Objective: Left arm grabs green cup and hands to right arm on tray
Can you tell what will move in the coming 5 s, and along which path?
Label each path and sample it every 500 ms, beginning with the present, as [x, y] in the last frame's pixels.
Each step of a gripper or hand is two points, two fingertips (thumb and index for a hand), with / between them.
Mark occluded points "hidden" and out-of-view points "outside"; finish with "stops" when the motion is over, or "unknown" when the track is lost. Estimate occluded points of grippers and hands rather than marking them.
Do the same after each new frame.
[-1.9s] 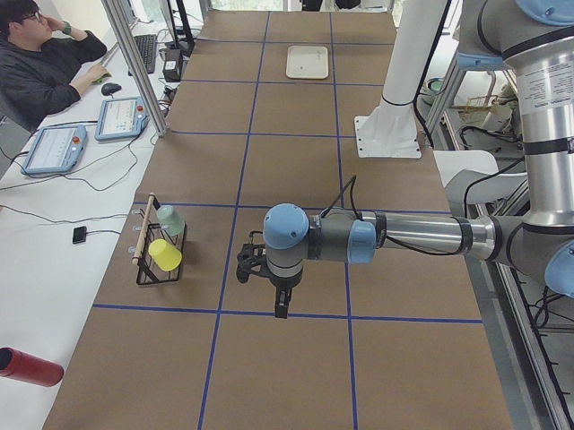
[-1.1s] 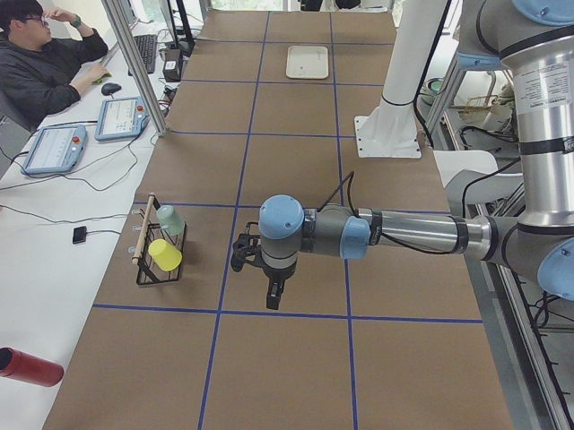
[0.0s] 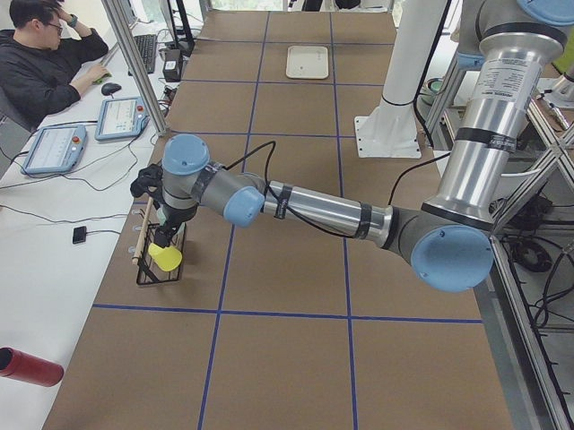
hand on the left: [59, 16]/[50, 7] [60, 18]/[51, 9] [60, 19]/[51, 10] [59, 16]/[48, 7] [58, 14]/[44, 4] [57, 13]/[42, 2] [55, 13]/[40, 3] [52, 14]/[38, 7] [49, 15]/[36, 10] stops
robot's left gripper: [167, 244]/[188, 220] [170, 206]/[187, 185] [166, 211]/[182, 191] [159, 214]/[173, 194] [159, 218]/[174, 198] [161, 220]/[175, 201] [160, 223]/[174, 204] [158, 223]/[172, 205] stops

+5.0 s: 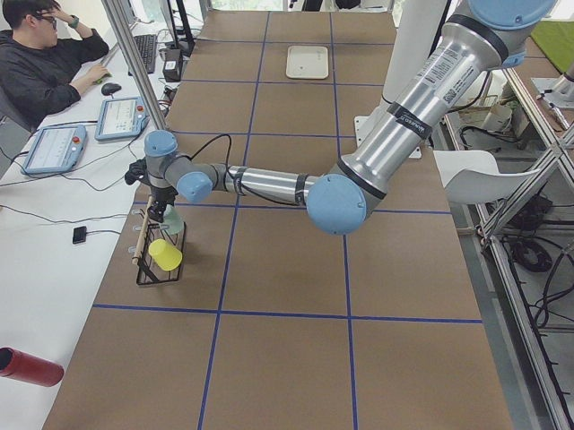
pale green cup: [170, 219] [165, 211] [164, 204] hidden hidden hidden hidden hidden hidden hidden hidden
hand on the left: [52, 17]/[39, 13] [52, 12]/[41, 6] [52, 7]/[42, 1] [53, 8]/[43, 2] [56, 11]/[46, 3] [59, 14]/[49, 4] [63, 13]/[53, 3] [66, 11]/[57, 2] [67, 13]/[58, 4] [67, 17]/[59, 7] [61, 15]/[53, 6]
robot's left gripper: [160, 220]/[170, 207] [153, 213]/[163, 199] [153, 206]/[164, 191] [160, 196]/[169, 179] [167, 165]/[173, 147] [179, 139]/[181, 120] [193, 124]/[193, 105] [212, 103]/[210, 83] [235, 83]/[231, 64] [260, 67]/[256, 48] [273, 59]/[267, 40]
robot's right gripper: [289, 11]/[284, 3] [289, 11]/[284, 3] [289, 11]/[284, 3] [289, 11]/[284, 3] [285, 9]/[282, 3] [279, 5]/[278, 3] outside/[271, 4] outside/[264, 4] outside/[263, 6] [271, 0]/[269, 20] [278, 5]/[275, 30]

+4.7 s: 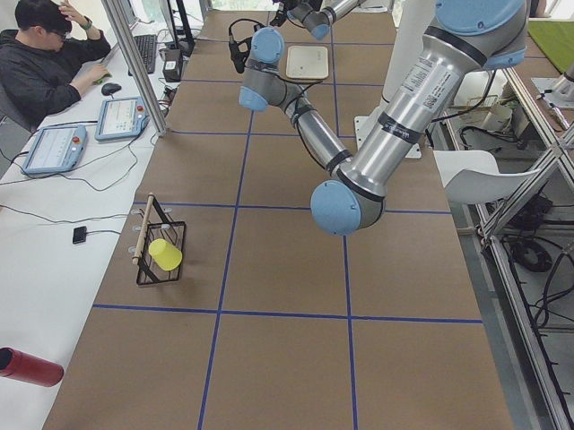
hand on the left: [67, 18]/[59, 8] [58, 13]/[49, 5] [49, 9]/[39, 2] [50, 9]/[40, 2] [51, 10]/[41, 2] [52, 10]/[42, 2] [61, 17]/[52, 5] [63, 19]/[55, 8] stops
robot's left gripper: [265, 62]/[260, 43] [276, 57]/[270, 39] [282, 52]/[276, 34] [290, 50]/[284, 31] [296, 47]/[290, 28] [297, 46]/[291, 27] [297, 46]/[291, 28] [297, 46]/[291, 27] [297, 46]/[291, 27] [297, 46]/[291, 18] [291, 47]/[287, 19]
robot's right gripper: [273, 4]/[271, 25] [282, 6]/[279, 31] [289, 11]/[286, 37] [291, 10]/[288, 37] [291, 10]/[289, 38] [292, 11]/[289, 37] [295, 13]/[292, 39] [298, 11]/[294, 34] [297, 19]/[296, 25] [297, 22]/[297, 23] [298, 19]/[298, 20]

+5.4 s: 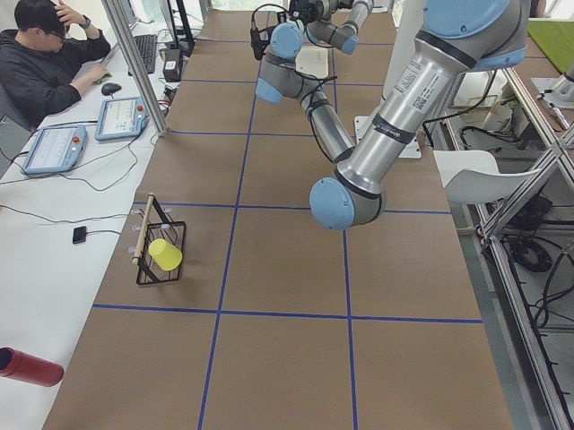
pale green cup: hidden [273, 28] [261, 30] [256, 30] [260, 31] [267, 33] [274, 35] [284, 41] [293, 47] [303, 54] [304, 55]
hand on the left: [65, 22]/[55, 9] [61, 30]/[47, 25] [60, 19]/[49, 11] [52, 14]/[43, 5] [44, 18]/[35, 10] [43, 26]/[35, 17] [42, 34]/[36, 25] stops
robot's left gripper: [286, 52]/[282, 23] [273, 67]/[272, 38] [255, 97]/[258, 71] [230, 140]/[239, 117] [211, 192]/[226, 171] [212, 238]/[228, 214] [248, 297]/[257, 267] [280, 324]/[286, 292] stops
robot's right gripper: [291, 22]/[290, 23] [273, 32]/[273, 33] [258, 33]/[258, 34] [251, 27]/[251, 28] [258, 33]/[258, 33] [267, 35]/[267, 35] [273, 37]/[273, 37] [286, 40]/[286, 40] [296, 47]/[296, 47] [302, 54]/[302, 54] [299, 60]/[299, 56]

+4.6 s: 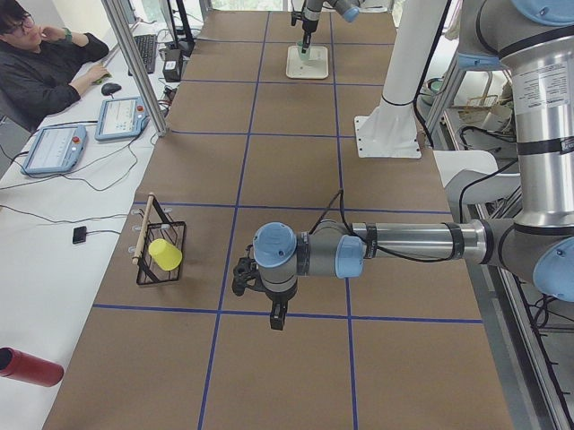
robot's right gripper: [302, 55]/[302, 55] [299, 61]/[299, 56] [297, 56]/[296, 47] [293, 42]/[291, 33] [293, 25]/[289, 16] [298, 11]/[295, 2] [302, 13]/[300, 5] stops

